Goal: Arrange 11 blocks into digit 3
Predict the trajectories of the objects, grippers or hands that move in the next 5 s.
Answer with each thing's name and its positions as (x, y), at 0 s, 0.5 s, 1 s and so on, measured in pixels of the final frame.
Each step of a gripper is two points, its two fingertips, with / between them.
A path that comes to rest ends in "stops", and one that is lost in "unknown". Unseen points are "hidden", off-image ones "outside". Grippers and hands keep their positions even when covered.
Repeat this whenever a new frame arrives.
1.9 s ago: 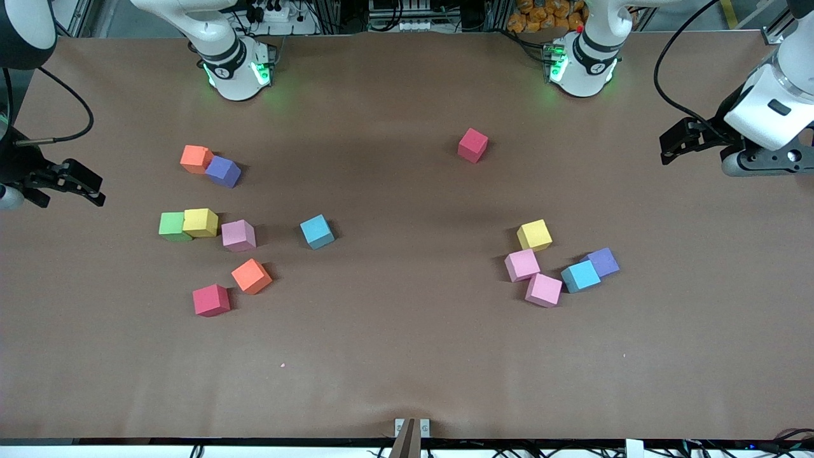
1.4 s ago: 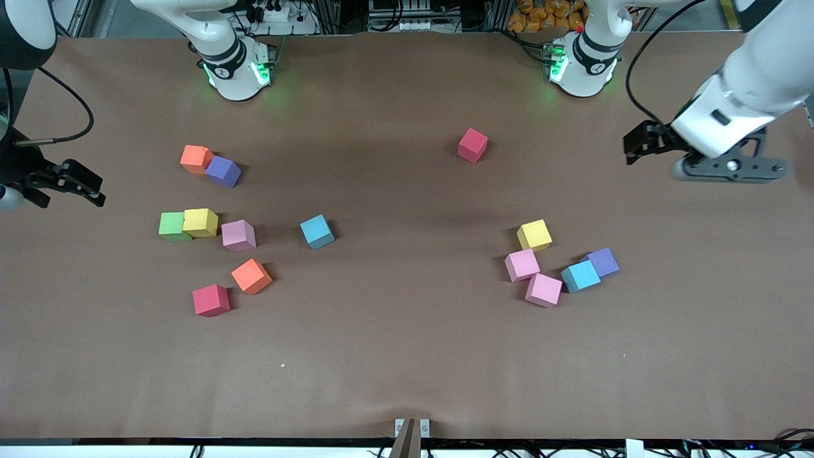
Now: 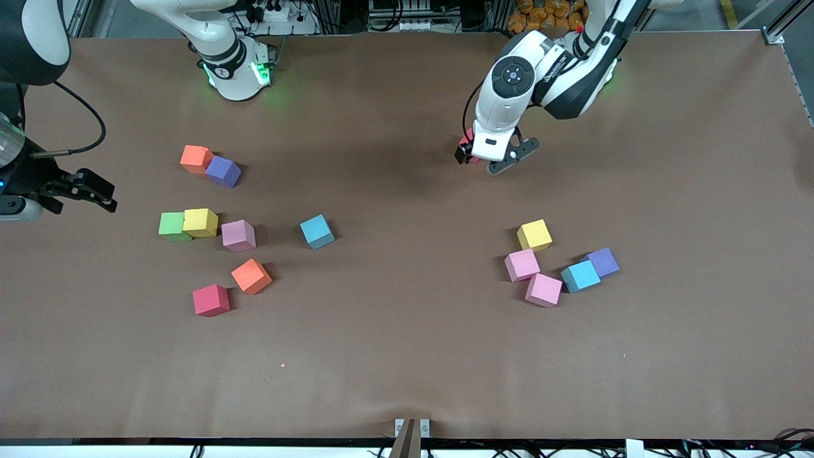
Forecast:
crimson cube: (473, 145) (473, 145) (473, 145) (465, 147) (453, 149) (442, 151) (429, 147) (416, 144) stops
orange cube: (252, 276) (252, 276) (252, 276) (252, 276) (252, 276) (253, 276) (256, 276) (260, 275) (263, 271) (270, 258) (270, 248)
robot's left gripper: (466, 161)/(494, 143) (462, 155)/(483, 132) (462, 154)/(483, 131) (464, 153)/(484, 130) (463, 153)/(477, 139) (422, 147)/(440, 139) (398, 135)/(418, 133) (399, 139)/(418, 138) (399, 140)/(418, 139) (399, 143)/(419, 142) (405, 153)/(436, 149)
robot's right gripper: (63, 209)/(113, 208) (76, 215)/(124, 213) (165, 251)/(208, 245) (224, 260)/(261, 248) (236, 275)/(266, 255) (234, 283)/(262, 261) (241, 282)/(265, 262) (251, 283)/(268, 268) (252, 275)/(265, 257) (262, 264)/(273, 243) (258, 257)/(266, 235)

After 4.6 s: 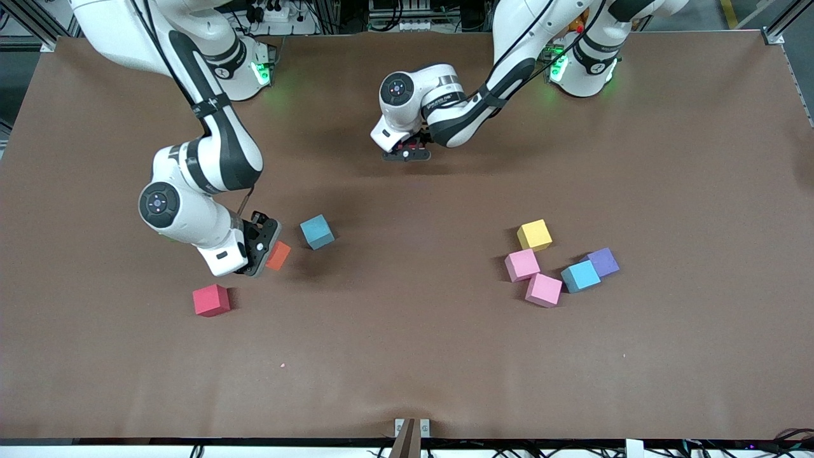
orange cube: (272, 254) (271, 244) (296, 224) (348, 193) (377, 167) (386, 157) (389, 153) (390, 151) stops
robot's left gripper: (397, 144)/(422, 144) (407, 155)/(440, 150) (419, 171)/(453, 161) (467, 214)/(498, 197) (486, 243)/(515, 223) (493, 262)/(524, 245) (500, 261)/(533, 253) (508, 263)/(542, 258) (506, 262)/(540, 257) (507, 262)/(537, 258) (509, 264)/(530, 261)
robot's right gripper: (262, 262)/(272, 240) (262, 254)/(270, 232) (291, 237)/(293, 214) (346, 203)/(340, 184) (372, 178)/(366, 160) (379, 169)/(374, 151) (384, 165)/(379, 147) (385, 162)/(380, 144) stops

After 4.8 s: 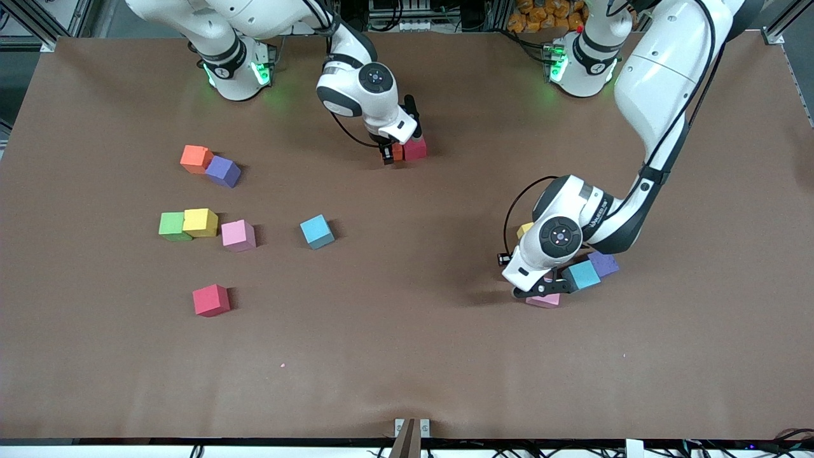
pink cube: (520, 265) hidden hidden hidden hidden (476, 178) (468, 167) (461, 155) (455, 150) (447, 146) (442, 143)
robot's left gripper: (509, 263)/(532, 260) (508, 265)/(528, 263) (496, 256)/(516, 255) (499, 243)/(520, 242) (479, 209)/(497, 200) (469, 185)/(480, 170) (456, 171)/(461, 154) (455, 160)/(456, 143) (450, 156)/(450, 139) (440, 152)/(439, 136) (437, 149)/(436, 132)
robot's right gripper: (386, 160)/(382, 143) (388, 158)/(385, 140) (388, 158)/(386, 139) (389, 161)/(386, 133) (384, 156)/(383, 128) (355, 172)/(358, 143) (315, 217)/(319, 185) (314, 246)/(309, 215) (318, 247)/(310, 218) (317, 249)/(310, 219) (313, 248)/(309, 230)

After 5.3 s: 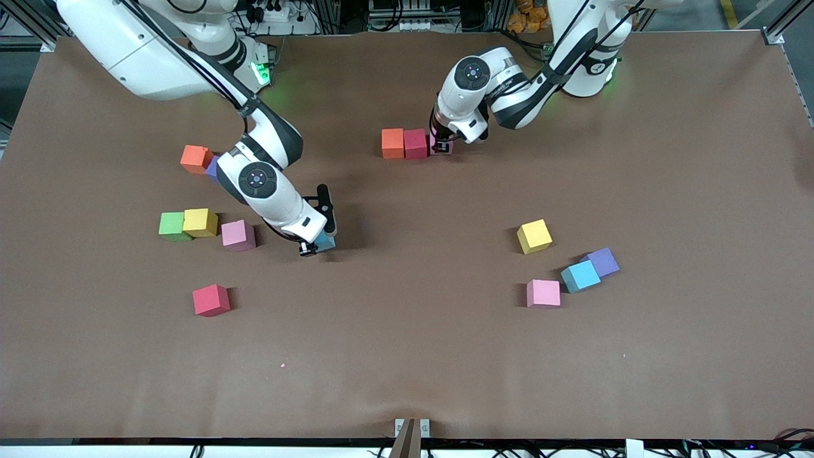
light blue cube: (320, 235) (332, 227) (344, 218) (357, 208) (372, 191) (384, 178) (387, 173) (387, 170) stops
robot's left gripper: (436, 149)/(435, 132) (435, 149)/(436, 133) (434, 150)/(435, 134) (431, 151)/(432, 135) (429, 152)/(430, 136) (429, 156)/(430, 131) (425, 153)/(428, 124) (430, 158)/(434, 130) (450, 190)/(456, 160) (479, 223)/(488, 191) (494, 242)/(509, 211)
robot's right gripper: (313, 249)/(310, 232) (328, 241)/(325, 224) (338, 226)/(339, 209) (341, 213)/(353, 200) (361, 192)/(379, 188) (376, 173)/(394, 172) (379, 165)/(396, 166) stops

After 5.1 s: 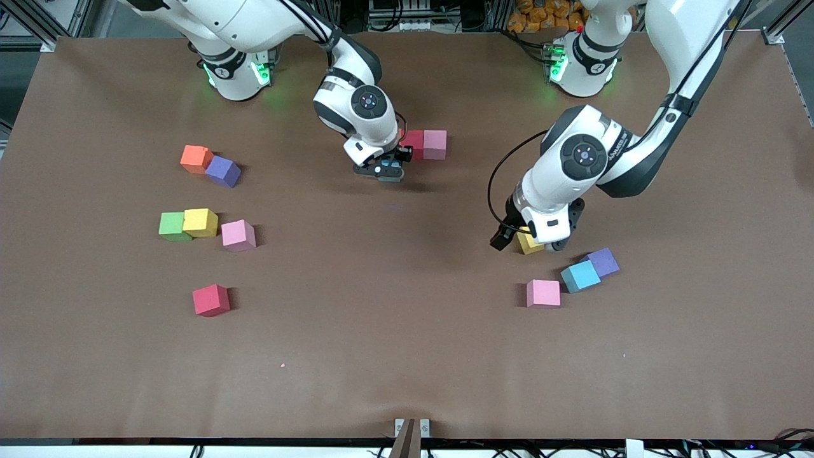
yellow cube: (534, 235) (534, 235) (534, 235) (534, 235) (535, 236) (536, 237) (536, 242) (537, 247) (535, 250) stops
robot's left gripper: (495, 242)/(512, 212) (513, 238)/(540, 216) (517, 236)/(549, 221) (523, 238)/(555, 226) (523, 239)/(554, 227) (526, 238)/(546, 230) (528, 240)/(545, 233) (529, 249)/(547, 240) (523, 251)/(540, 241) stops
robot's right gripper: (380, 161)/(399, 163) (375, 160)/(405, 163) (370, 171)/(402, 175) (310, 215)/(345, 213) (252, 241)/(286, 233) (225, 247)/(257, 237) (231, 245)/(262, 235) (216, 247)/(247, 236) (202, 240)/(233, 234) (203, 232)/(234, 230) (216, 235)/(246, 232)

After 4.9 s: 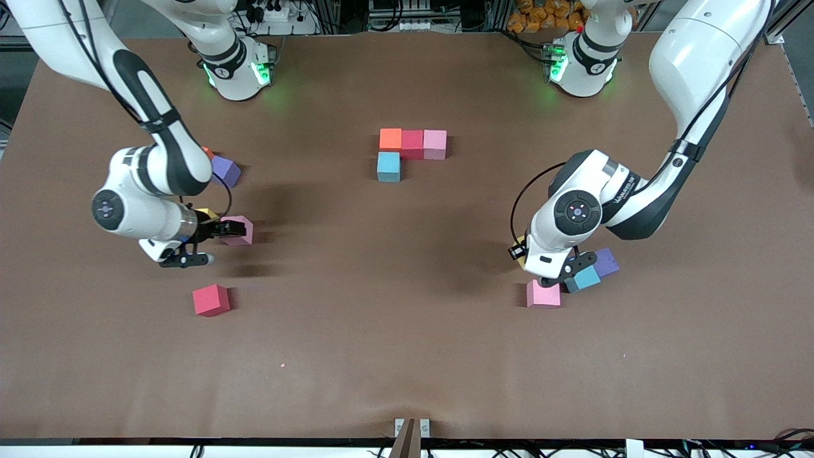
pink cube: (235, 230) (237, 230) (237, 230) (251, 230) (301, 220) (349, 210) (388, 197) (390, 198) (386, 198) stops
robot's right gripper: (212, 234)/(242, 232) (223, 233)/(253, 230) (228, 233)/(256, 230) (234, 235)/(253, 233) (272, 234)/(291, 232) (342, 210)/(362, 209) (379, 195)/(399, 194) (379, 199)/(399, 198) (377, 199)/(396, 199) stops

